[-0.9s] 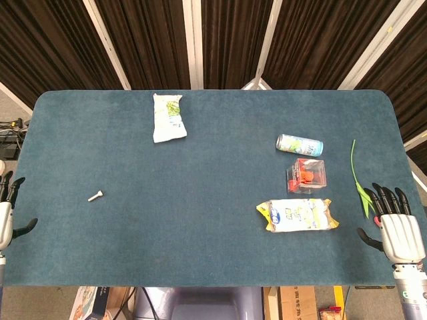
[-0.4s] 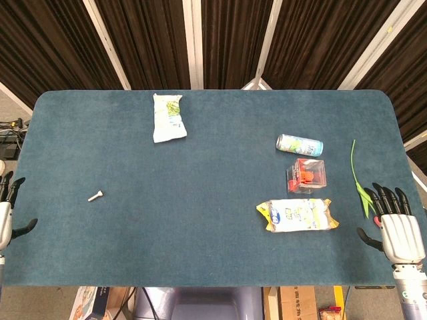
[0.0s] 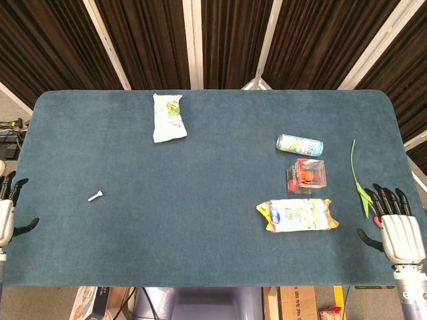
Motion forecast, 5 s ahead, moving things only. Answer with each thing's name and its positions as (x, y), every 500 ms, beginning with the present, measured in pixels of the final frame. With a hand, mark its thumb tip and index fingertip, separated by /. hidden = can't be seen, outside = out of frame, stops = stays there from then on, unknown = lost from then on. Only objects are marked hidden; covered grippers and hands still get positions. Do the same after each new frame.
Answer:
left robot hand: (38, 219)/(27, 180) (50, 209)/(45, 181) (71, 200)/(69, 179) (84, 203)/(83, 187) (89, 204)/(88, 192) (90, 204)/(90, 193) (92, 203)/(92, 195) (91, 202)/(91, 197) (91, 201)/(91, 197) stops

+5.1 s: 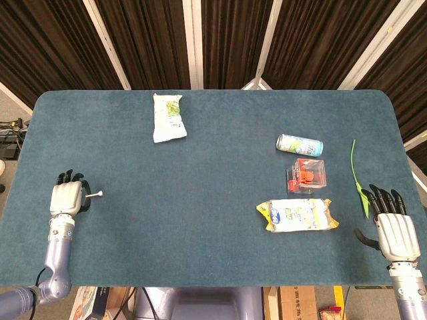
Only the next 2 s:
left robot hand: (89, 198)/(89, 194) (90, 194)/(90, 189) (92, 192)/(92, 187) (92, 192)/(92, 183) (76, 196)/(74, 171)

